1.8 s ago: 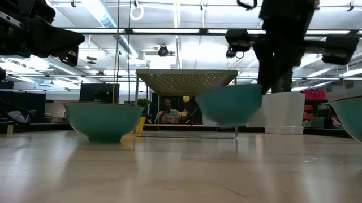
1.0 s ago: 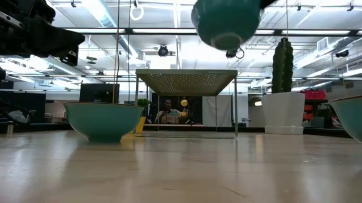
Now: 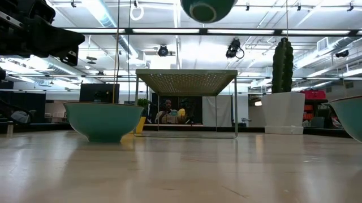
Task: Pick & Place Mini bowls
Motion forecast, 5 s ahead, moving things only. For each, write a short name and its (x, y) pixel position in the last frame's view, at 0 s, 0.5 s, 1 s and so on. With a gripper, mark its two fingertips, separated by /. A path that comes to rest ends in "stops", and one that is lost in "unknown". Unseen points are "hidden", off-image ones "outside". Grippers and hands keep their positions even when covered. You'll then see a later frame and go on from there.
teal ceramic bowl: (208, 5) (197, 33) (193, 51) (191, 58) (191, 61) stops
robot's right gripper: outside (212, 23)/(212, 23) (203, 44)/(203, 44) (202, 51)/(202, 51) (203, 53)/(203, 53) (205, 54)/(202, 53) (206, 52)/(202, 50) (219, 30)/(213, 29) (247, 5)/(238, 6) outside outside

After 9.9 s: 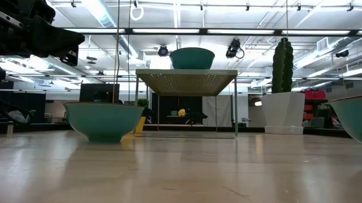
teal ceramic bowl: (357, 118) (357, 118) (357, 118) (356, 118) (355, 119) (352, 120) (356, 118) (345, 21) hidden hidden (225, 3)

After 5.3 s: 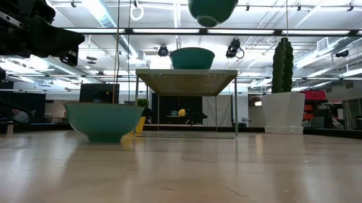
teal ceramic bowl: (213, 7) (206, 10) (198, 24) (195, 33) (194, 40) (192, 45) (192, 50) (192, 52) stops
robot's right gripper: outside outside (212, 14)/(212, 14) (208, 23)/(208, 23) (207, 32)/(207, 32) (204, 34)/(204, 34) (204, 42)/(204, 42) (205, 42)/(205, 42) (205, 42)/(205, 42) (206, 42)/(204, 41) (208, 41)/(205, 40)

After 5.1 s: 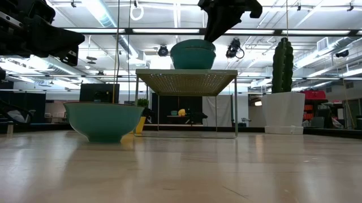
robot's right gripper: (209, 40)/(205, 40) (214, 36)/(210, 36) (216, 25)/(213, 25) (203, 16)/(203, 17) (195, 11)/(195, 11) (194, 34)/(194, 34) (195, 38)/(195, 38) outside outside outside (217, 9)/(217, 9)

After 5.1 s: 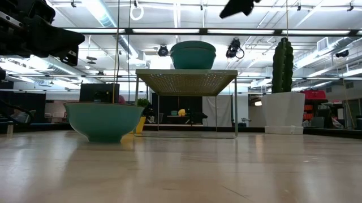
robot's right gripper: (220, 15)/(220, 15) (245, 22)/(245, 22) (258, 27)/(258, 27) (260, 23)/(260, 23) (273, 31)/(273, 31) (282, 23)/(282, 23) (288, 24)/(288, 24) (289, 22)/(289, 22) (288, 23)/(288, 23) (290, 29)/(290, 29) (291, 41)/(291, 41)

